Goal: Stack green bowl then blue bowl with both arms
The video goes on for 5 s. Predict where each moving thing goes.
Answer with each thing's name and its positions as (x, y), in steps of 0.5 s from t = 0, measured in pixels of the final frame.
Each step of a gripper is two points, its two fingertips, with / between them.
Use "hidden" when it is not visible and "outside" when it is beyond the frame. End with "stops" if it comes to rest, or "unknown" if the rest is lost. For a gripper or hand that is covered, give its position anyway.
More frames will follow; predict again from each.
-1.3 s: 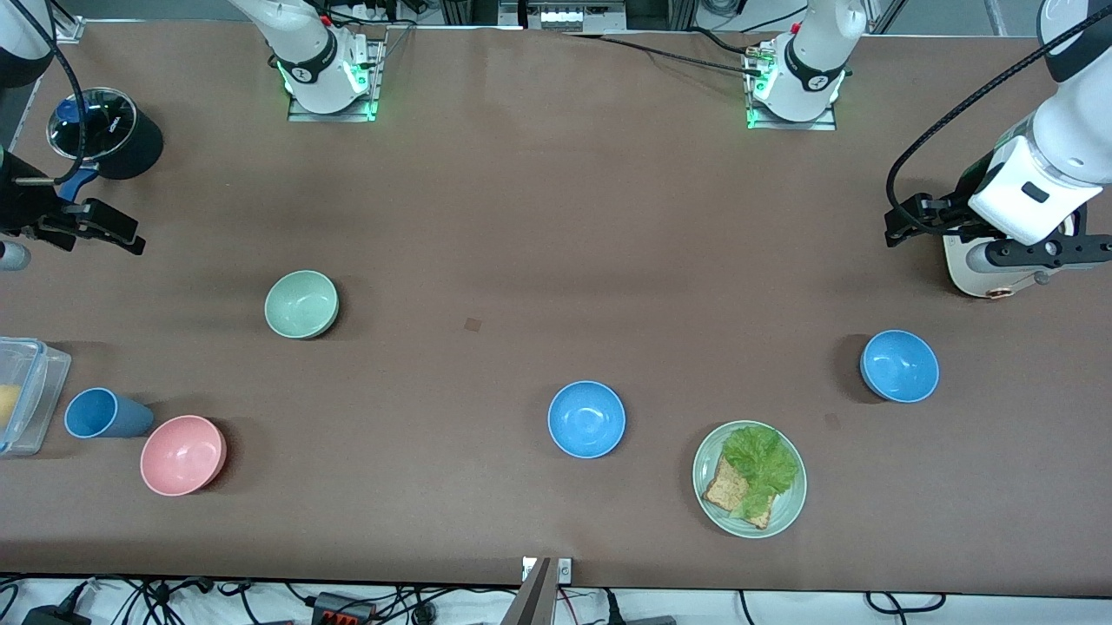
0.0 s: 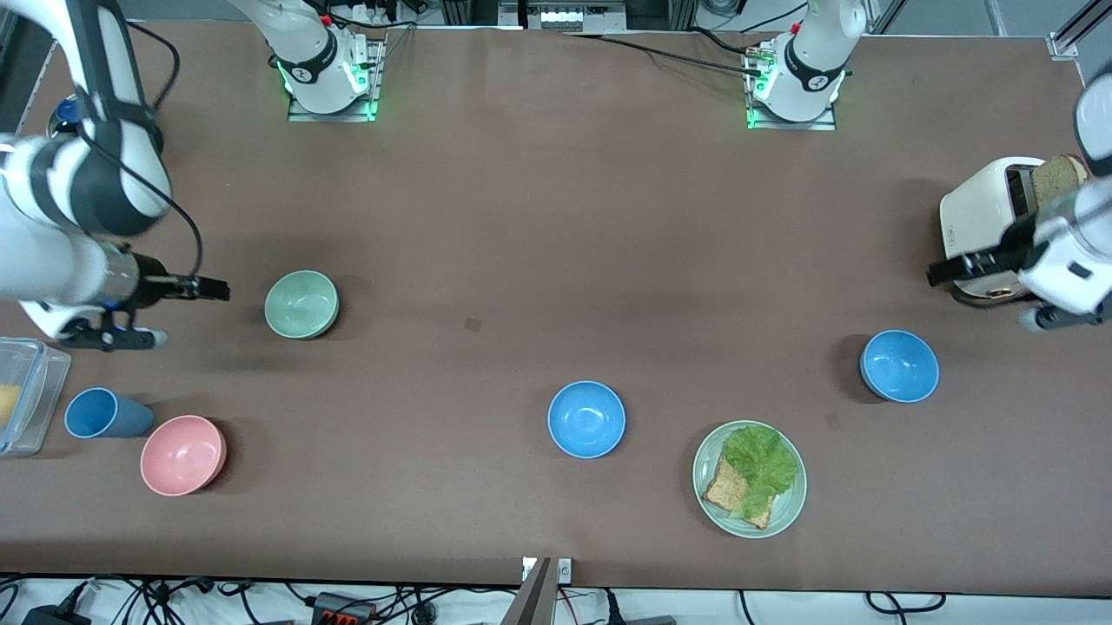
green bowl: (301, 304) (301, 304) (301, 304) (301, 304) (333, 303) (411, 282) (488, 262) (557, 244) stops
blue bowl: (900, 366) (900, 366) (900, 366) (900, 366) (899, 365) (876, 339) (854, 312) (835, 292) (813, 284) (730, 250) (644, 231)
robot's left gripper: (931, 281)/(992, 269) (938, 353)/(989, 341) (913, 368)/(959, 360) (907, 363)/(952, 359) (920, 362)/(933, 362) (922, 350)/(924, 350) (906, 313)/(908, 314) (870, 294)/(872, 294) (853, 291)/(856, 291) (770, 259)/(773, 259) (659, 215)/(662, 216)
robot's right gripper: (173, 293)/(225, 294) (229, 318)/(275, 318) (248, 310)/(288, 309) (267, 306)/(278, 305) (299, 305)/(301, 304) (400, 276)/(402, 276) (496, 254)/(498, 254) (522, 243)/(524, 243) (521, 252)/(545, 251) (369, 298)/(424, 301) (241, 331)/(296, 343)

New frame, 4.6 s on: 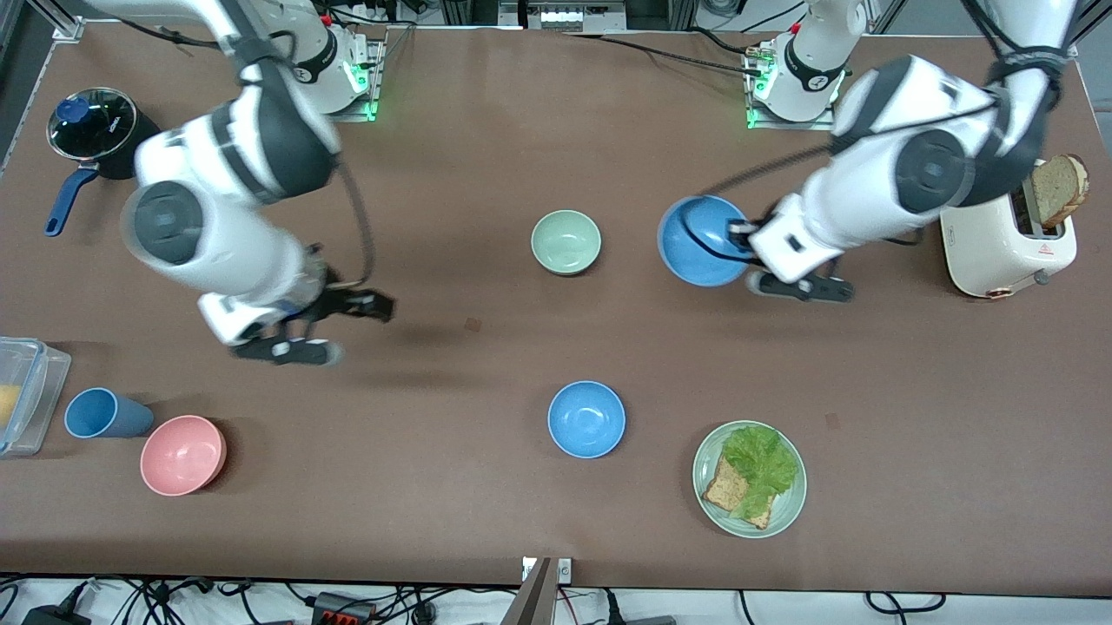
blue bowl: (705, 240) (625, 228) (575, 227) (580, 245) (575, 243) (566, 236) stops
robot's left gripper: (742, 246)/(744, 246) (638, 215)/(641, 215) (611, 234)/(613, 235) (616, 253)/(618, 254) (610, 249)/(612, 250) (601, 242)/(604, 242) (601, 247)/(614, 250) (621, 256)/(637, 258) (684, 281)/(702, 285) (772, 315)/(791, 323) (843, 271)/(893, 283)
robot's right gripper: (329, 311)/(385, 316) (226, 327)/(282, 340) (93, 314)/(158, 321) (47, 283)/(115, 288) (64, 269)/(130, 274) (69, 255)/(135, 260) (68, 257)/(135, 261) (80, 258)/(147, 260) stops

